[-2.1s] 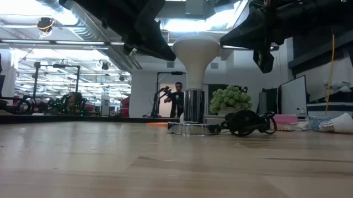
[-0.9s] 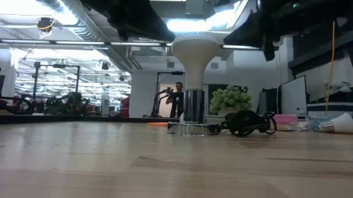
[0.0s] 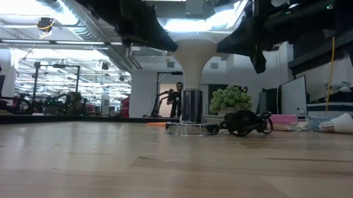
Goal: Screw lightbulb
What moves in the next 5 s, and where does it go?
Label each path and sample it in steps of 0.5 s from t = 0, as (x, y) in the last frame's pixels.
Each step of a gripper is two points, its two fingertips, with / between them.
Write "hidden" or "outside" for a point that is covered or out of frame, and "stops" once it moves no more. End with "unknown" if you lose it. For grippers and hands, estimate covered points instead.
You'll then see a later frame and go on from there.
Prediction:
robot's left gripper: (176, 49)/(176, 49) (171, 53)/(171, 53) (170, 57)/(170, 57) (161, 53)/(161, 53) (172, 41)/(172, 41) (173, 45)/(173, 45) (169, 51)/(169, 51) (167, 53)/(167, 53) (161, 61)/(161, 61) (159, 49)/(159, 49) (173, 47)/(173, 47)
robot's right gripper: (216, 49)/(216, 50) (217, 47)/(217, 47) (219, 46)/(219, 46) (224, 28)/(224, 28) (214, 50)/(214, 50) (212, 54)/(212, 55) (210, 52)/(210, 52) (213, 48)/(214, 48) (214, 47)/(214, 47) (218, 39)/(218, 40) (210, 53)/(210, 53)

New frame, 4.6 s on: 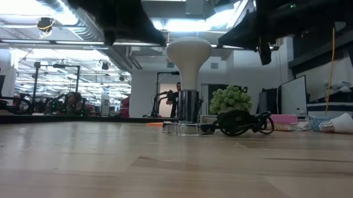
chrome lamp socket base: (189, 115) (187, 115) (185, 115) (184, 115) stops
robot's left gripper: (164, 42)/(164, 42) (173, 48)/(173, 48) (174, 49)/(174, 49) (168, 60)/(168, 60) (162, 65)/(162, 65) (173, 32)/(173, 32) (174, 40)/(174, 40) (169, 50)/(169, 50) (164, 62)/(164, 62) (163, 48)/(163, 47) (170, 46)/(170, 46)
robot's right gripper: (219, 42)/(219, 43) (210, 53)/(210, 53) (209, 52)/(209, 52) (210, 44)/(210, 44) (211, 37)/(211, 37) (210, 43)/(211, 43) (208, 49)/(208, 49) (206, 44)/(206, 44) (195, 25)/(195, 25) (201, 30)/(201, 30) (203, 46)/(203, 47)

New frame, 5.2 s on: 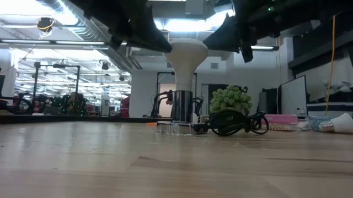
white light bulb: (185, 63) (184, 63) (185, 63) (184, 63) (184, 63) (181, 64) (180, 64) (174, 63) (171, 62) stops
chrome lamp socket base: (182, 115) (182, 115) (182, 115) (182, 115) (182, 115) (180, 115) (178, 115) (171, 115) (169, 115) stops
bundled black power cord: (236, 123) (236, 123) (236, 123) (236, 123) (235, 123) (232, 123) (228, 123) (223, 122) stops
robot's left gripper: (170, 49)/(170, 49) (167, 60)/(167, 60) (165, 58)/(165, 58) (164, 44)/(164, 44) (167, 48)/(167, 48) (162, 59)/(162, 59) (162, 61)/(162, 61) (155, 52)/(155, 52) (146, 59)/(146, 59) (152, 39)/(152, 39) (154, 45)/(154, 45)
robot's right gripper: (202, 46)/(202, 46) (201, 43)/(201, 43) (198, 29)/(198, 29) (204, 46)/(204, 46) (203, 51)/(203, 51) (202, 48)/(202, 48) (201, 45)/(201, 45) (202, 39)/(202, 39) (203, 40)/(203, 40) (202, 48)/(202, 49) (199, 47)/(199, 48)

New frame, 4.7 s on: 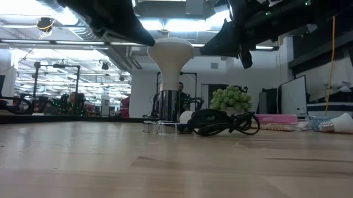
white light bulb: (171, 62) (169, 62) (168, 63) (171, 64) (171, 64) (171, 64) (172, 64) (174, 66) stops
bundled black power cord: (221, 122) (221, 122) (220, 122) (220, 122) (220, 122) (220, 122) (219, 122) (218, 122) (216, 122) (214, 122) (205, 122)
robot's left gripper: (153, 42)/(153, 42) (153, 44)/(153, 44) (147, 51)/(147, 51) (149, 57)/(149, 57) (145, 61)/(145, 61) (143, 41)/(143, 41) (151, 46)/(151, 46) (152, 55)/(152, 55) (148, 52)/(148, 52) (154, 51)/(154, 51) (158, 54)/(158, 54)
robot's right gripper: (201, 52)/(201, 52) (199, 47)/(199, 47) (192, 54)/(192, 54) (192, 50)/(192, 50) (194, 39)/(194, 39) (200, 37)/(200, 37) (194, 47)/(194, 47) (192, 46)/(192, 46) (192, 24)/(192, 24) (196, 47)/(196, 47) (196, 51)/(196, 51)

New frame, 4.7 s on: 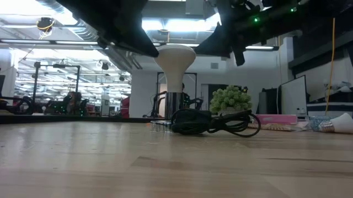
white light bulb: (175, 67) (177, 67) (179, 67) (180, 68) (180, 68) (180, 68) (179, 68) (182, 68) stops
bundled black power cord: (213, 122) (199, 122) (185, 121) (171, 121) (171, 121) (171, 121) (171, 121) (164, 121) (163, 121) (163, 121) (151, 120)
robot's left gripper: (157, 54)/(157, 53) (157, 54)/(157, 54) (157, 55)/(157, 55) (158, 60)/(158, 60) (153, 45)/(153, 45) (164, 39)/(164, 39) (164, 51)/(164, 51) (161, 56)/(161, 56) (156, 45)/(156, 45) (165, 44)/(165, 44) (167, 56)/(167, 56)
robot's right gripper: (196, 51)/(196, 51) (195, 51)/(195, 51) (194, 50)/(194, 50) (193, 41)/(193, 41) (197, 28)/(197, 29) (201, 48)/(202, 48) (197, 52)/(198, 52) (195, 47)/(195, 47) (194, 28)/(194, 28) (202, 53)/(202, 53) (201, 54)/(201, 55)

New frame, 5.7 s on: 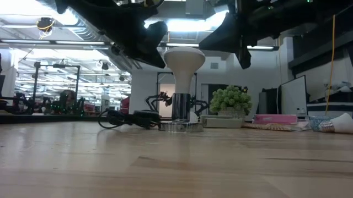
robot's left gripper: (164, 65)/(164, 65) (158, 46)/(158, 46) (159, 45)/(159, 45) (163, 38)/(163, 38) (163, 39)/(163, 39) (165, 41)/(165, 41) (165, 49)/(165, 49) (162, 58)/(162, 58) (162, 60)/(162, 60) (158, 36)/(158, 36) (164, 51)/(164, 51)
robot's right gripper: (201, 47)/(201, 47) (201, 40)/(201, 40) (202, 42)/(202, 42) (216, 23)/(216, 23) (223, 43)/(223, 44) (216, 57)/(216, 57) (209, 60)/(209, 60) (207, 58)/(207, 58) (204, 52)/(204, 52) (214, 26)/(214, 26) (202, 51)/(202, 51)

